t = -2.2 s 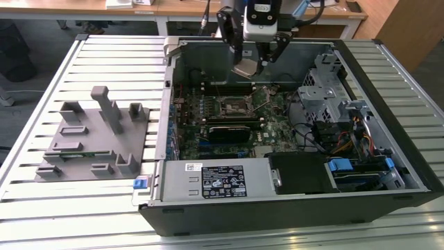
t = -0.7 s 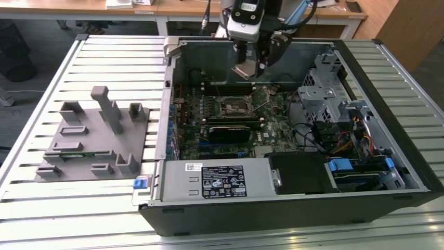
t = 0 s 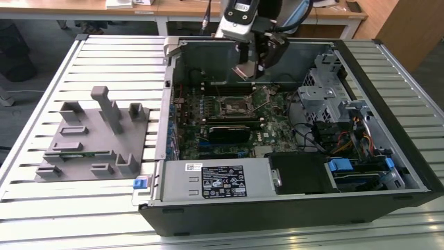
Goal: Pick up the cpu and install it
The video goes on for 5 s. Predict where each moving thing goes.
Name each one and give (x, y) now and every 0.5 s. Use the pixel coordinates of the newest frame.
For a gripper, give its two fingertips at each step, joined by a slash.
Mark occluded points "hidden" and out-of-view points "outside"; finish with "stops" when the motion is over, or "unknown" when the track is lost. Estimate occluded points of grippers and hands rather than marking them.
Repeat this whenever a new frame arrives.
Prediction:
silver square CPU: (246, 69) (246, 71) (246, 72) (245, 75) (245, 77) (245, 79) stops
gripper: (257, 79)/(243, 67) (256, 81)/(244, 68) (255, 82)/(245, 69) (254, 85)/(246, 71) (253, 88)/(246, 74) (251, 89)/(245, 75) (250, 91)/(245, 77) (250, 92)/(246, 78) (249, 91)/(245, 77) stops

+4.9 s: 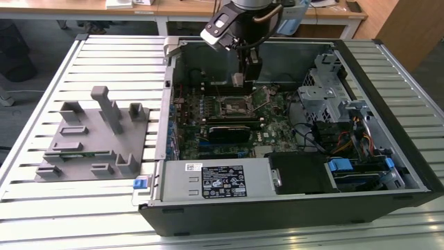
silver square CPU: (242, 80) (241, 82) (240, 85) (240, 85) (240, 87) (239, 88) (238, 90) (238, 92) (237, 93) stops
gripper: (246, 89)/(243, 76) (246, 91)/(242, 79) (245, 94)/(242, 81) (245, 95)/(242, 82) (244, 96)/(241, 83) (244, 98)/(241, 85) (243, 99)/(240, 87) (242, 101)/(239, 89) (241, 103)/(238, 90) stops

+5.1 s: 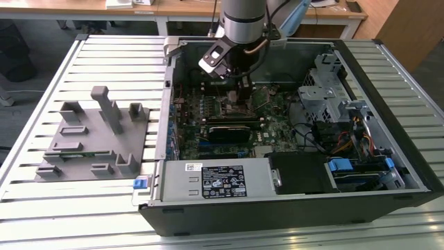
silver square CPU: (236, 97) (235, 98) (235, 99) (235, 101) (235, 102) (234, 103) stops
gripper: (240, 106)/(237, 93) (239, 107)/(237, 95) (239, 108)/(236, 96) (239, 110)/(236, 97) (238, 111)/(236, 99) (237, 112)/(235, 100) stops

